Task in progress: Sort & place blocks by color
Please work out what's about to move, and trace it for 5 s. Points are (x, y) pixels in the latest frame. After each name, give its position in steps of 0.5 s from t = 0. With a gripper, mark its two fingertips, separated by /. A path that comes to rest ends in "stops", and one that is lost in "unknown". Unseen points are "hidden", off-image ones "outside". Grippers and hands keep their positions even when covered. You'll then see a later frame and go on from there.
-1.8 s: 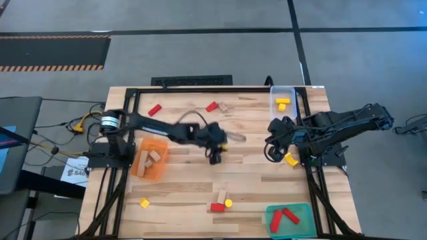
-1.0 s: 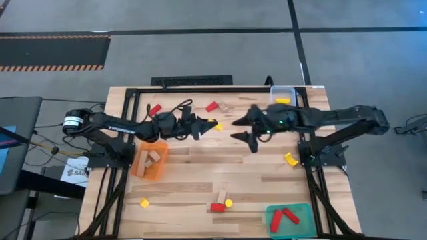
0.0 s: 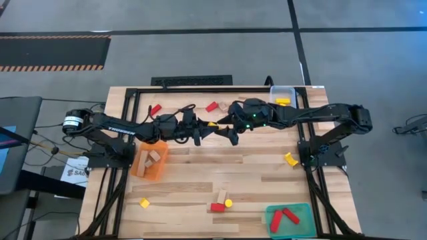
short yellow cylinder: (216, 127) (215, 127) (215, 126) (216, 125) (215, 125) (233, 123) (261, 111) (273, 106) (274, 110) stops
robot's left gripper: (217, 125)/(218, 127) (217, 124)/(218, 126) (217, 123)/(218, 125) (217, 122)/(218, 124) (217, 122)/(218, 124) (212, 121)/(216, 129) (191, 117)/(199, 124) (194, 122)/(202, 129) (195, 126)/(202, 132) (186, 126)/(194, 131) (165, 111)/(174, 115)
robot's right gripper: (214, 132)/(217, 123) (215, 131)/(216, 128) (213, 137)/(216, 124) (210, 138)/(211, 126) (210, 134)/(211, 127) (223, 135)/(224, 131) (276, 107)/(280, 105) (279, 100)/(285, 99) (273, 101)/(286, 98) (260, 121)/(269, 114) (262, 143)/(271, 135)

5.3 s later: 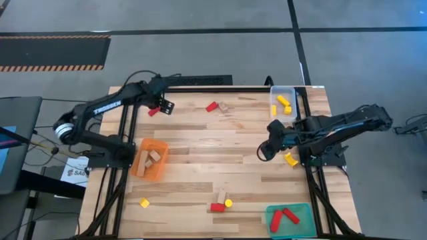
flat red block: (155, 110) (155, 110) (155, 110) (157, 112) (171, 113) (221, 112) (225, 123) (225, 123) (241, 123) (257, 124) (268, 167)
robot's left gripper: (156, 103)/(165, 106) (152, 104)/(159, 110) (152, 105)/(160, 111) (156, 111)/(162, 116) (167, 111)/(169, 112) (222, 108)/(222, 108) (224, 118)/(225, 118) (223, 118)/(224, 118) (223, 119)/(224, 120) (219, 120)/(222, 124) (203, 120)/(207, 126)
robot's right gripper: (261, 149)/(271, 143) (261, 156)/(271, 149) (262, 159)/(272, 152) (262, 159)/(272, 152) (263, 162)/(272, 154) (249, 155)/(257, 144) (232, 131)/(239, 119) (222, 130)/(230, 118) (223, 126)/(227, 122) (248, 124)/(249, 122) (271, 171)/(272, 170)

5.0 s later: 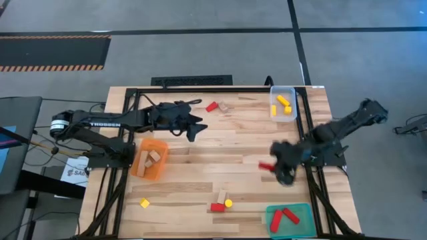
flat red block: (268, 167) (280, 204) (289, 226) (292, 227) (294, 230) stops
robot's left gripper: (203, 120)/(207, 126) (206, 122)/(209, 129) (208, 120)/(212, 126) (209, 127)/(213, 133) (199, 173)/(195, 182) (209, 181)/(202, 190) (225, 187)/(216, 192) (211, 188)/(203, 196) (199, 197)/(198, 209) (210, 202)/(210, 213) (216, 200)/(216, 211)
robot's right gripper: (271, 171)/(272, 170) (295, 225)/(295, 223) (295, 233)/(296, 230) (297, 229)/(301, 218) (278, 205)/(279, 193) (277, 203)/(278, 192) (280, 207)/(281, 196) (278, 205)/(279, 193) (279, 203)/(276, 190) (276, 202)/(274, 189) (275, 204)/(273, 191)

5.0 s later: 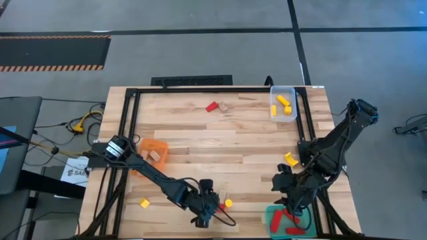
red arch block: (218, 207) (218, 207) (217, 204) (216, 201) (217, 195) (225, 182) (234, 169) (239, 164) (239, 164) (264, 186) (292, 208)
robot's left gripper: (216, 200)/(216, 211) (216, 200)/(216, 212) (218, 204)/(217, 215) (218, 204)/(217, 210) (213, 189)/(213, 194) (230, 171)/(230, 176) (232, 167)/(233, 173) (237, 163)/(238, 168) (238, 163)/(238, 169) (229, 158)/(231, 171) (224, 155)/(227, 169)
robot's right gripper: (275, 204)/(273, 191) (275, 203)/(273, 190) (275, 203)/(273, 190) (275, 203)/(273, 190) (275, 203)/(273, 191) (256, 191)/(255, 178) (243, 175)/(243, 162) (240, 171)/(239, 158) (240, 170)/(239, 164) (259, 186)/(259, 180) (301, 224)/(301, 217)

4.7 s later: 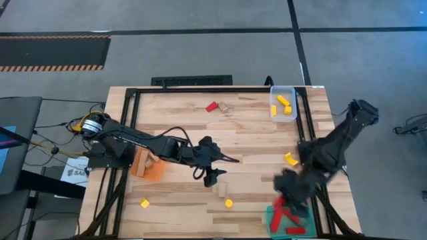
red arch block: (281, 201) (299, 213) stops
yellow arch block: (291, 159) (291, 159) (291, 159) (291, 159) hidden hidden hidden (291, 159) (292, 159) (287, 148) (281, 124)
robot's left gripper: (224, 157)/(226, 171) (229, 153)/(232, 166) (230, 152)/(232, 165) (211, 162)/(215, 174) (200, 176)/(206, 187) (208, 178)/(216, 188) (212, 184)/(218, 194) (209, 185)/(214, 196) stops
robot's right gripper: (280, 205)/(280, 200) (299, 219)/(300, 212) (295, 214)/(298, 202) (279, 202)/(280, 188) (277, 187)/(274, 172) (282, 154)/(290, 144) (287, 155)/(293, 144) (289, 161)/(294, 151) (288, 162)/(293, 153) (283, 154)/(285, 150) (279, 109)/(283, 105)

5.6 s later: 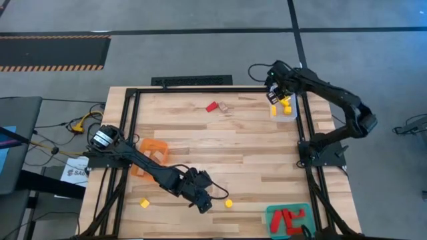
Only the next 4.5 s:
yellow cube: (144, 203) (144, 203) (144, 203) (144, 203) (144, 203) hidden hidden hidden hidden (197, 177)
robot's left gripper: (207, 186)/(213, 197) (203, 185)/(209, 196) (201, 168)/(204, 181) (190, 161)/(190, 174) (167, 178)/(166, 192) (150, 202)/(141, 214) (149, 196)/(141, 208) (149, 197)/(142, 206) (158, 198)/(155, 202) (191, 179)/(190, 184)
robot's right gripper: (280, 93)/(287, 89) (276, 97)/(286, 91) (260, 117)/(269, 110) (247, 163)/(253, 153) (228, 189)/(231, 178) (224, 190)/(226, 179) (231, 201)/(232, 190) (231, 201)/(232, 189) (243, 198)/(244, 187) (254, 178)/(257, 164)

